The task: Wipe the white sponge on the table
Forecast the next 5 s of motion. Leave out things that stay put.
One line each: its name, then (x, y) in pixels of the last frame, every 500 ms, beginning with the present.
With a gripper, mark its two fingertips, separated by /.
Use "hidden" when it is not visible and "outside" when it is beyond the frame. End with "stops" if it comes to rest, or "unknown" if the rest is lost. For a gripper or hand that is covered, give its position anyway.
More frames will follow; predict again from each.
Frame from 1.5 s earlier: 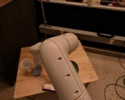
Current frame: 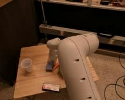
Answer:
blue-grey sponge: (50, 66) (49, 71) (48, 76) (43, 77) (41, 78) (38, 77) (37, 74) (37, 70) (42, 67) (46, 68) (46, 72)
robot's right gripper: (52, 63)/(53, 63) (51, 67)/(53, 67) (50, 72)/(51, 72) (45, 73)/(46, 73) (43, 73)/(44, 73) (40, 73)/(41, 73) (39, 71)/(40, 71) (40, 67)/(41, 67) (44, 64)/(45, 64) (48, 64)/(49, 64) (48, 68)/(49, 68)

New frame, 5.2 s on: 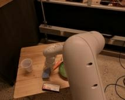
blue-grey sponge: (46, 74) (43, 77) (40, 80) (37, 78) (37, 74) (38, 69) (42, 68) (45, 68) (47, 70) (46, 74) (43, 77)
robot's right gripper: (48, 70)/(50, 70) (48, 72)/(49, 71) (42, 75)/(44, 75) (39, 74)/(40, 74) (39, 70)/(40, 70) (40, 67)/(41, 66) (43, 64)/(45, 64) (47, 65)/(49, 65) (50, 66)/(51, 66) (48, 70)/(49, 70) (46, 73)/(47, 73)

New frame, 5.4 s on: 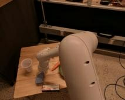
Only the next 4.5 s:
blue-grey sponge: (40, 78) (37, 77) (35, 73) (36, 69) (43, 66) (48, 67) (48, 71) (44, 75) (40, 79) (36, 77)
clear plastic cup: (27, 65) (27, 65) (26, 65) (25, 64) stops
robot's right gripper: (42, 74)/(43, 74) (39, 73)/(40, 73) (37, 71)/(38, 71) (38, 66)/(39, 66) (45, 63)/(46, 63) (50, 64)/(51, 64) (50, 69)/(51, 69) (46, 73)/(47, 73) (42, 75)/(43, 74) (38, 73)/(39, 73)

